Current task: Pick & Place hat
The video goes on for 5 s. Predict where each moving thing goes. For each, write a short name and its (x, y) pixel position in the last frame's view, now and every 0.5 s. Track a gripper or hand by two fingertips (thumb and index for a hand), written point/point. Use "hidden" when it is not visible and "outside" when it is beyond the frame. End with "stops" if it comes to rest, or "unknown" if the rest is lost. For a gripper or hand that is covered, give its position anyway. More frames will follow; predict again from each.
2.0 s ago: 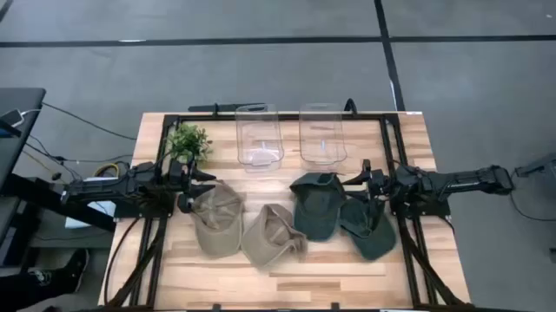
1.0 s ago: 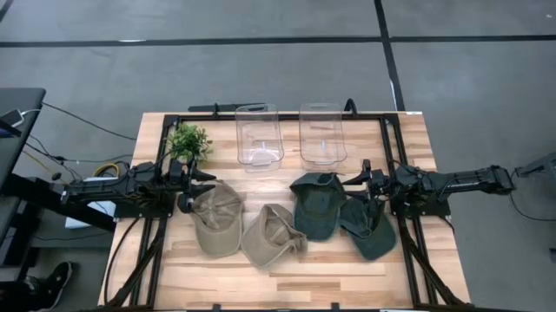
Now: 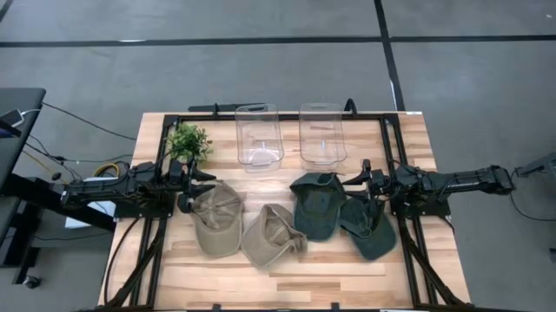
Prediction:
robot's left gripper: (217, 179)/(216, 186) (216, 175)/(215, 183) (213, 172)/(213, 180) (224, 182)/(223, 188) (237, 184)/(237, 190) (242, 179)/(241, 185) (241, 192)/(240, 198) (240, 202)/(239, 208) (251, 216)/(252, 221) (255, 224)/(256, 228) (251, 219)/(253, 223)
robot's right gripper: (342, 192)/(341, 185) (342, 192)/(341, 185) (342, 192)/(341, 184) (346, 185)/(345, 177) (346, 186)/(345, 179) (350, 199)/(349, 192) (336, 204)/(335, 197) (328, 207)/(327, 200) stops

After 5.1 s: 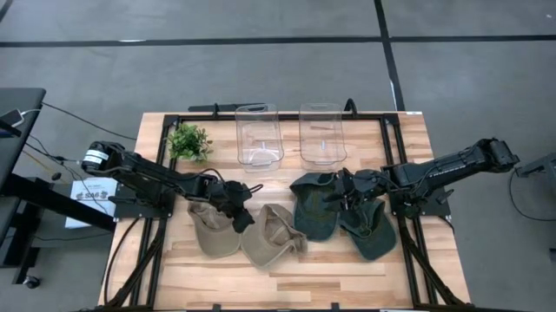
beige baseball cap: (273, 236) (273, 236) (273, 236) (273, 235) (273, 235) (272, 233) (275, 224) (280, 201) (283, 181) (281, 182) (279, 177)
robot's left gripper: (251, 219)/(253, 223) (251, 219)/(253, 223) (250, 219)/(252, 223) (252, 222)/(254, 226) (256, 222)/(256, 222) (256, 218)/(256, 219) (252, 213)/(252, 213) (253, 179)/(253, 179) (253, 177)/(253, 177) (256, 177)/(256, 177) (254, 170)/(254, 170)
robot's right gripper: (324, 209)/(323, 202) (324, 209)/(323, 202) (324, 209)/(323, 202) (324, 209)/(323, 202) (324, 209)/(323, 202) (323, 209)/(322, 202) (314, 192)/(314, 184) (324, 135)/(330, 131) (305, 130)/(308, 127) (291, 129)/(294, 126) (294, 135)/(296, 132)

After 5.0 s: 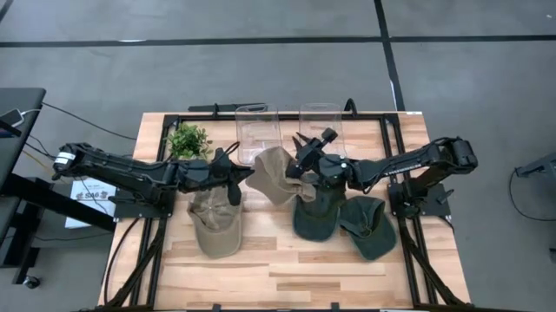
robot's right gripper: (294, 135)/(296, 132) (308, 112)/(312, 110) (291, 134)/(294, 132) (288, 126)/(290, 124) (300, 109)/(302, 107) (291, 124)/(293, 122) (299, 118)/(304, 114) (297, 149)/(299, 143) (302, 152)/(303, 146) (300, 159)/(304, 147) (303, 161)/(305, 150)

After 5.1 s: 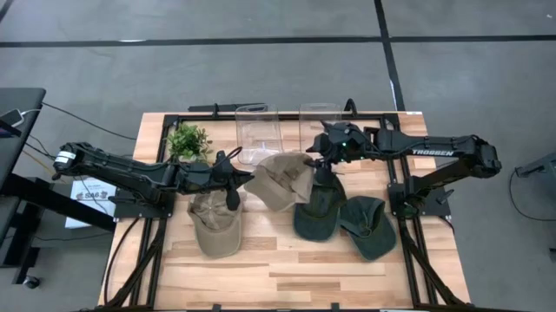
beige baseball cap: (281, 181) (281, 181) (281, 179) (297, 164) (305, 146) (312, 142) (318, 139) (322, 133) (322, 122) (322, 116) (322, 113)
robot's right gripper: (304, 163)/(305, 153) (304, 160)/(305, 153) (297, 161)/(297, 161) (295, 150)/(295, 150) (309, 124)/(309, 124) (324, 108)/(324, 108) (322, 115)/(322, 115) (318, 102)/(318, 102) (316, 90)/(316, 90) (316, 85)/(317, 83) (317, 85)/(322, 76)

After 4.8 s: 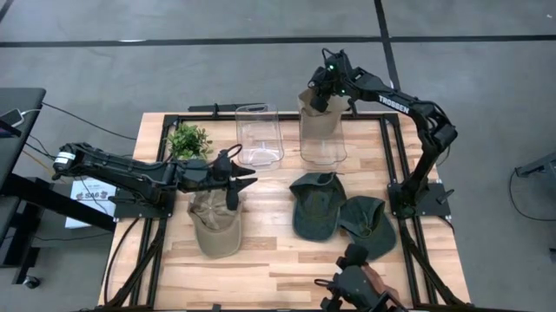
human hand: (355, 274)/(362, 264) (376, 287)/(384, 278) outside outside outside outside outside outside outside outside outside
robot's left gripper: (256, 173)/(257, 179) (253, 181)/(255, 187) (240, 204)/(243, 209) (238, 232)/(239, 233) (233, 252)/(233, 252) (213, 255)/(213, 255) (203, 262)/(203, 262) (198, 261)/(198, 261) (199, 259)/(201, 260) (196, 255)/(205, 256) (199, 246)/(208, 247)
robot's right gripper: (314, 89)/(318, 82) (322, 80)/(330, 71) (319, 106)/(326, 96) (306, 156)/(309, 145) (307, 186)/(309, 173) (311, 201)/(312, 188) stops

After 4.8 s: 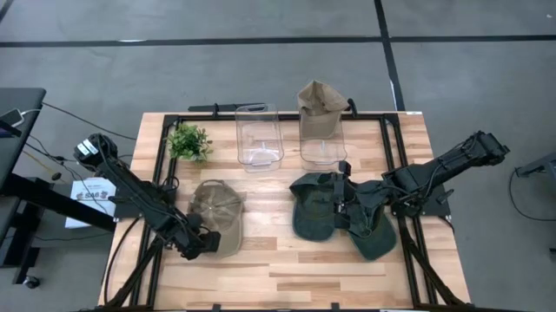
beige baseball cap: (217, 218) (224, 219) (233, 218) (247, 207) (257, 187) (262, 186) (271, 189) (280, 194) (281, 197) stops
robot's left gripper: (198, 249)/(206, 250) (202, 245)/(207, 245) (210, 241)/(211, 241) (226, 230)/(226, 230) (241, 206)/(241, 206) (245, 203)/(245, 203) (260, 205)/(261, 205) (264, 208)/(265, 208) stops
robot's right gripper: (314, 201)/(315, 188) (315, 201)/(315, 188) (315, 200)/(315, 188) (309, 195)/(311, 183) (307, 168)/(312, 156) (309, 148)/(311, 143) (293, 136)/(293, 136) (266, 153)/(266, 153) (276, 134)/(276, 134) (272, 161)/(272, 161) (281, 131)/(281, 131)

